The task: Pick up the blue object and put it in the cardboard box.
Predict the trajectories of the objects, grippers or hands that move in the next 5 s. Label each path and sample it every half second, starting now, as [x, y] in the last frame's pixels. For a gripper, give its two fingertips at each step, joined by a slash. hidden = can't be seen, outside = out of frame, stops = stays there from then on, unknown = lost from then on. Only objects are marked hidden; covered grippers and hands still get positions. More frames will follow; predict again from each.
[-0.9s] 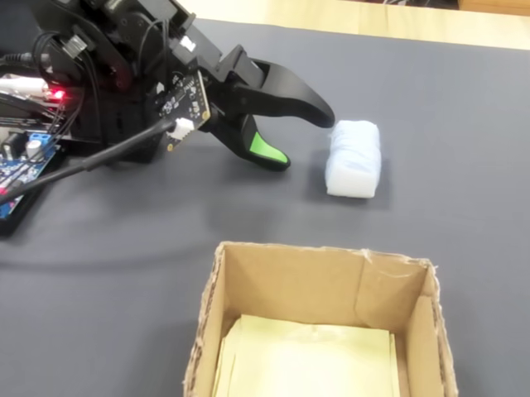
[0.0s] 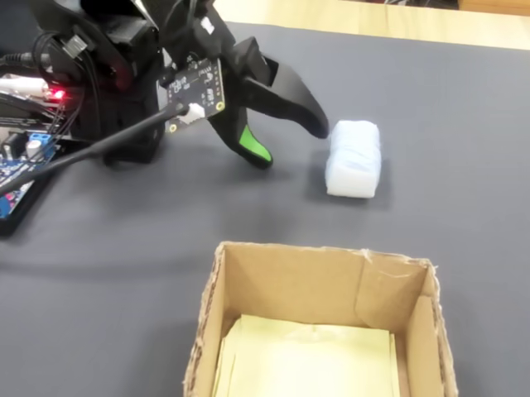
light blue yarn-wrapped block: [354, 159] [354, 159] [353, 159] [354, 156] [376, 140] [383, 132] [342, 202] [301, 393] [301, 379] [304, 368] [303, 369]
black robot gripper: [269, 164]/[324, 135] [286, 154]/[347, 131] [303, 152]/[370, 135] [325, 173]/[390, 161] [349, 164]/[409, 133] [353, 162]/[408, 122] [319, 229]/[354, 202] [319, 249]/[346, 222] [390, 141]/[432, 74] [365, 106]/[405, 42] [300, 159]/[345, 113]

